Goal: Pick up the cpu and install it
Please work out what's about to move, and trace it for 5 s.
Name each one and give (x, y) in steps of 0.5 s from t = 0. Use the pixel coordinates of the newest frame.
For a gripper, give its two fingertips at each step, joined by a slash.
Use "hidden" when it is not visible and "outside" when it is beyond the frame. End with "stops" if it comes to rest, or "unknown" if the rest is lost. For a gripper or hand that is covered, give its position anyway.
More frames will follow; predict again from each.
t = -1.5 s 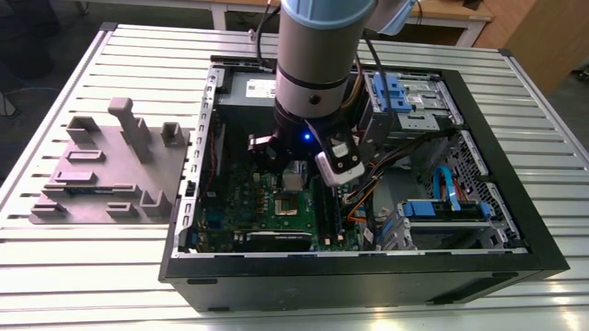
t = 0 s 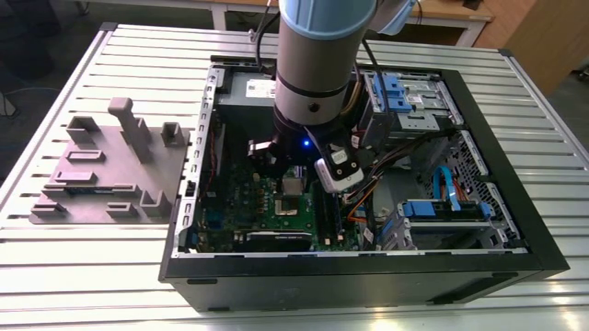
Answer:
silver square CPU: (292, 186) (292, 186) (292, 187) (291, 190) (290, 194) (289, 197) (287, 199) stops
gripper: (306, 190)/(283, 190) (306, 190)/(283, 190) (306, 191)/(283, 191) (305, 194)/(282, 194) (303, 198)/(281, 197) (303, 201)/(280, 201) (301, 203)/(279, 203) stops

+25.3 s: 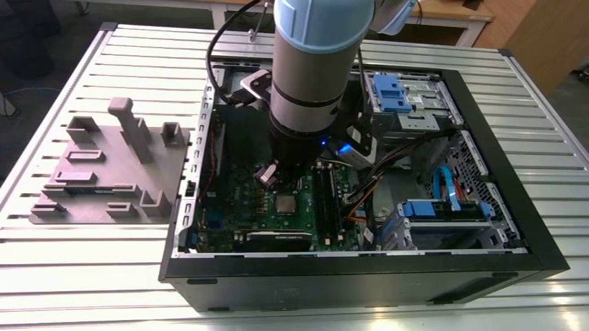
gripper: (291, 189)/(291, 190) (291, 190)/(291, 190) (290, 190)/(290, 190) (291, 190)/(291, 190) (295, 188)/(295, 188) (297, 180)/(297, 180) (298, 178)/(297, 178) (297, 179)/(297, 179) (300, 178)/(300, 178) (303, 177)/(303, 177) (305, 170)/(305, 171)

